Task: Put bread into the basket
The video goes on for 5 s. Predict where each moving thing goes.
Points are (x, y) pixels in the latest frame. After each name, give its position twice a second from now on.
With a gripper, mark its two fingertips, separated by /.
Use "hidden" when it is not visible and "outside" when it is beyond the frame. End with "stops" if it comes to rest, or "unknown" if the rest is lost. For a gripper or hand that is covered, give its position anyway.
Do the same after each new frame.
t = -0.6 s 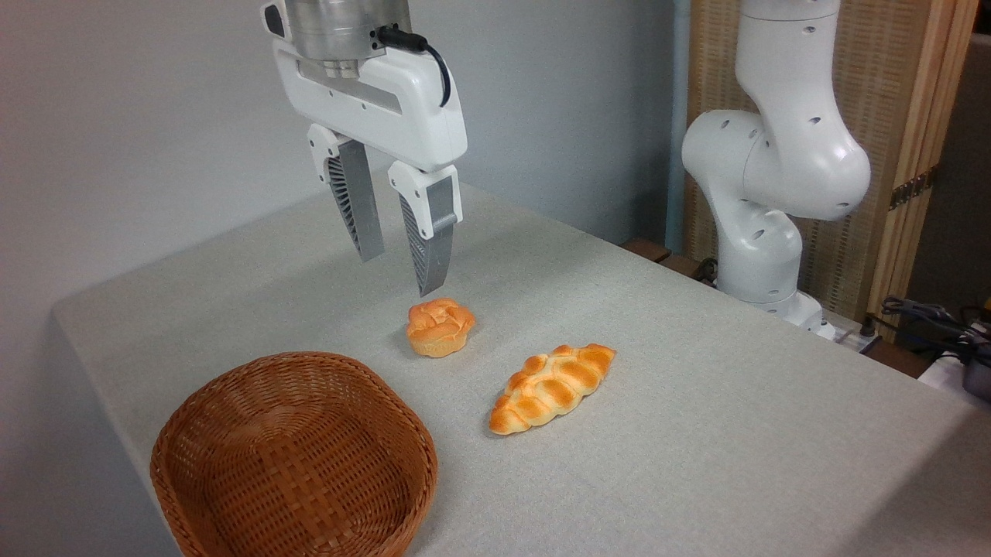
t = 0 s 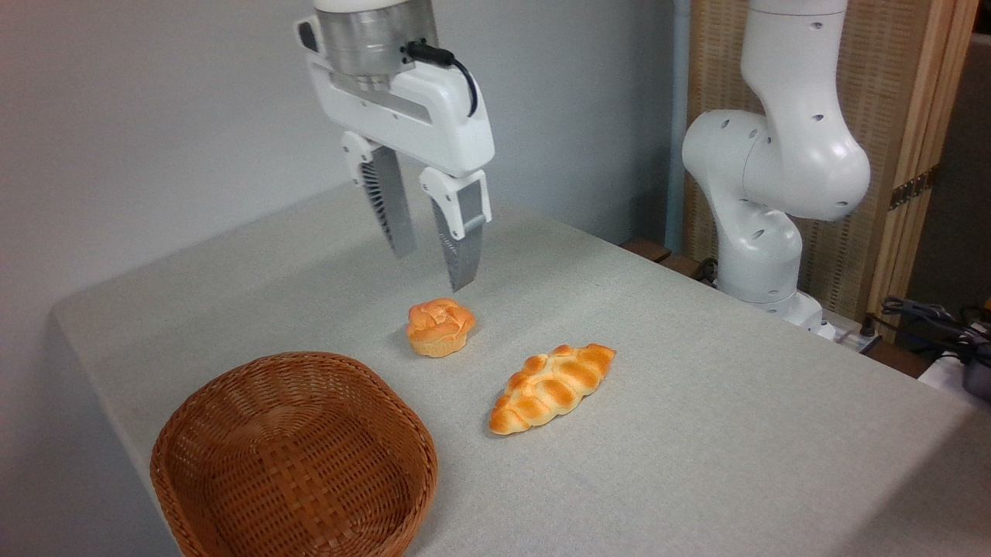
round bread bun: (440, 328) (437, 325) (435, 323) (434, 322) (420, 285) (283, 334) (276, 421) (286, 451) stops
robot gripper: (404, 255)/(463, 288) (410, 287)/(453, 315) (416, 313)/(443, 336) (423, 317)/(438, 330) (406, 280)/(421, 291) (273, 323)/(290, 339) (258, 371)/(274, 398) (291, 323)/(327, 363) (354, 259)/(405, 299) (377, 246)/(431, 282) (373, 252)/(430, 286)

